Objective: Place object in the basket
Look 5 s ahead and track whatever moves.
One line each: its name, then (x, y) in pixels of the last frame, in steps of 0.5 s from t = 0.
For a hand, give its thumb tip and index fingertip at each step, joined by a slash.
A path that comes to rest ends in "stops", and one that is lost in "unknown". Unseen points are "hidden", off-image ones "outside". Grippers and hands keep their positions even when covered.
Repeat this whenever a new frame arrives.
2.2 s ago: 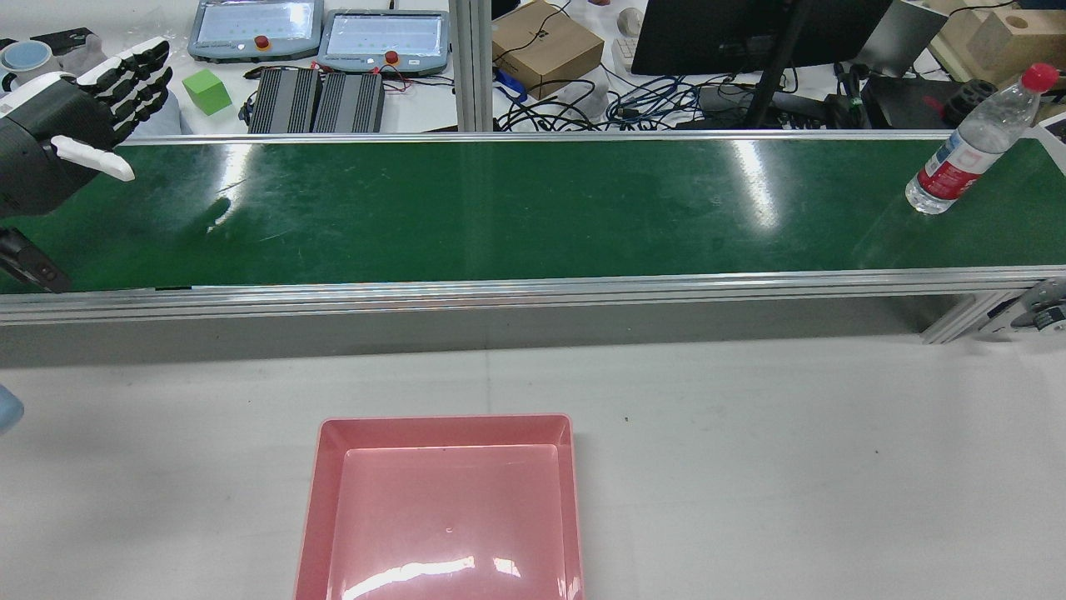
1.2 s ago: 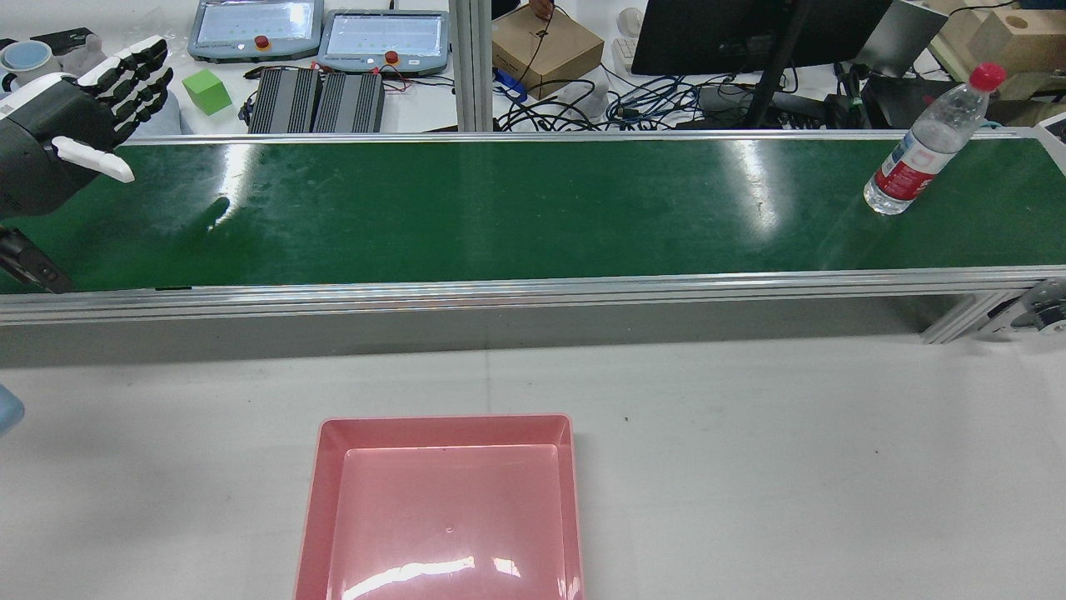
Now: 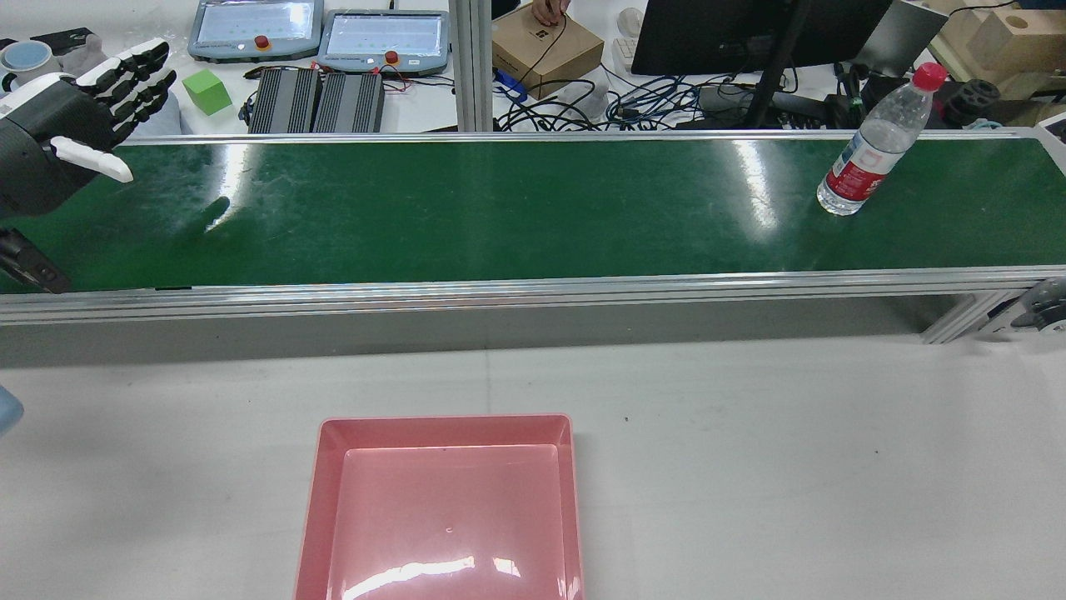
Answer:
clear water bottle with red cap and label: (876, 143) (849, 143) (829, 143) (799, 143) (772, 143) (751, 143) (727, 143) (702, 143) (678, 143) (662, 143) (618, 143)
left black and white robot hand: (130, 178)/(167, 43) (130, 178)/(163, 40) (129, 178)/(162, 40) (128, 177)/(161, 39) (128, 177)/(163, 40) (129, 173)/(159, 35) (130, 175)/(158, 35) (128, 173)/(160, 35) (127, 170)/(161, 35) (123, 173)/(162, 35) (110, 160)/(139, 20)
human hand on the right: (543, 17)/(555, 25) (551, 13)/(561, 22) (570, 4)/(581, 11) (572, 6)/(583, 15) (574, 8)/(584, 21) (572, 5)/(581, 15) outside outside (528, 10)/(536, 18) (531, 10)/(541, 18) (535, 12)/(546, 20)

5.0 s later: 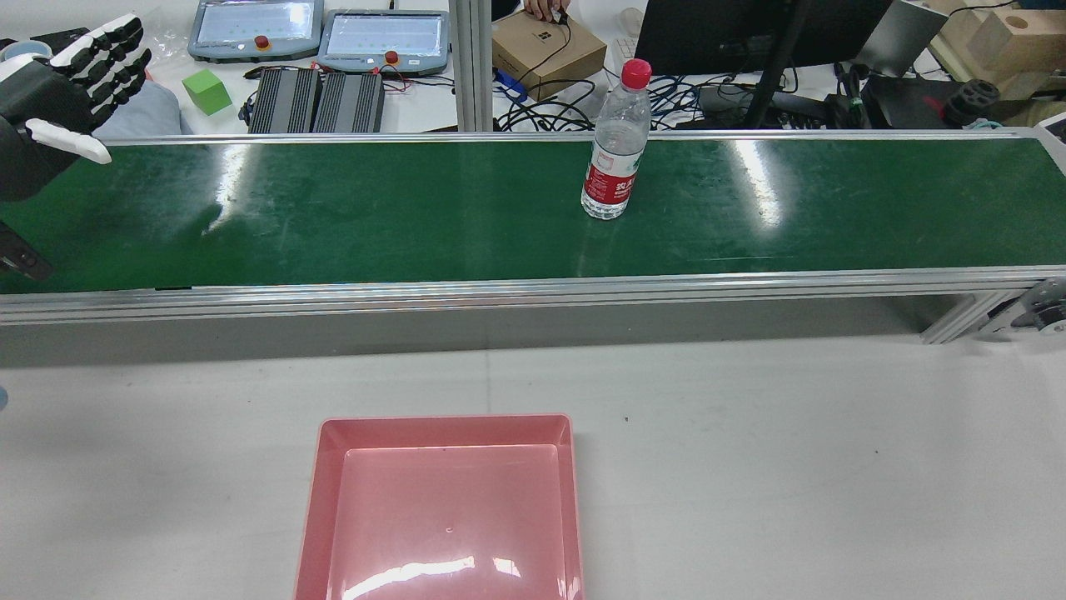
clear water bottle with red cap and label: (616, 143) (589, 143) (562, 143) (544, 143) (526, 143) (483, 143) (468, 143) (437, 143) (400, 143) (382, 143) (351, 143)
left black and white robot hand: (110, 160)/(138, 20) (108, 159)/(137, 18) (109, 160)/(140, 20) (110, 160)/(142, 22) (114, 161)/(144, 22) (165, 174)/(174, 30) (215, 173)/(213, 35) (286, 194)/(281, 54) (301, 197)/(296, 53) (310, 198)/(306, 57) (331, 194)/(324, 58)

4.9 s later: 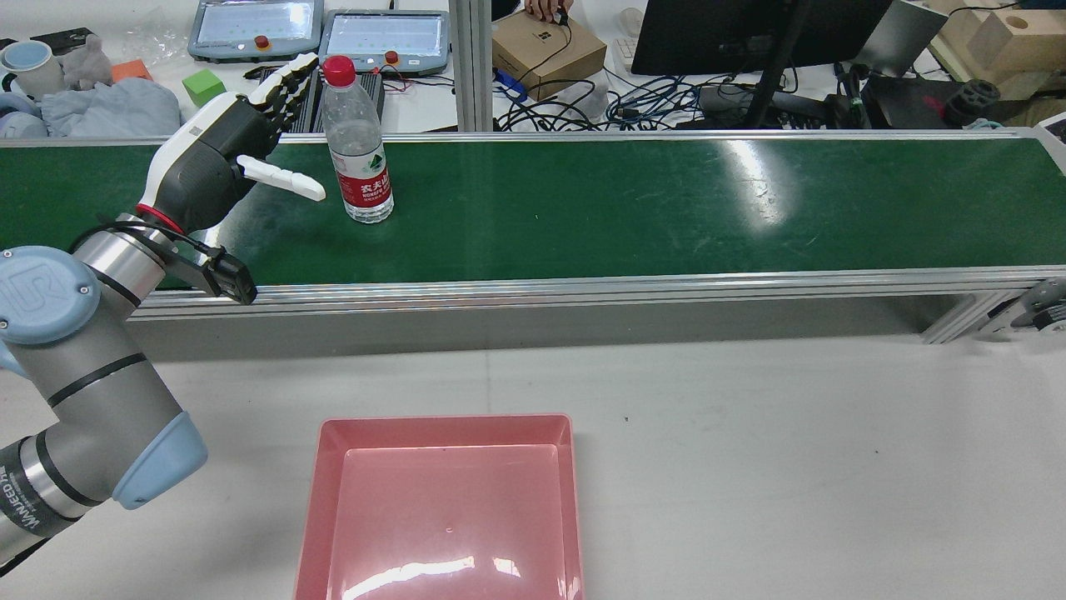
clear water bottle with red cap and label: (356, 143) (330, 143) (344, 141) (316, 115) (324, 125) (394, 245) (368, 327) (356, 395) (350, 453) (364, 453) (380, 447)
left black and white robot hand: (323, 195)/(316, 57) (359, 188)/(352, 64) (384, 157)/(361, 81) (361, 129)/(344, 62) (376, 146)/(365, 64) (446, 266)/(443, 181) (421, 344)/(415, 259) (379, 353)/(413, 254) (339, 352)/(412, 237) (319, 348)/(395, 220) (316, 348)/(393, 220)
human hand on the right: (535, 12)/(546, 20) (535, 12)/(546, 20) (541, 25)/(553, 37) outside outside outside (556, 3)/(566, 12) stops

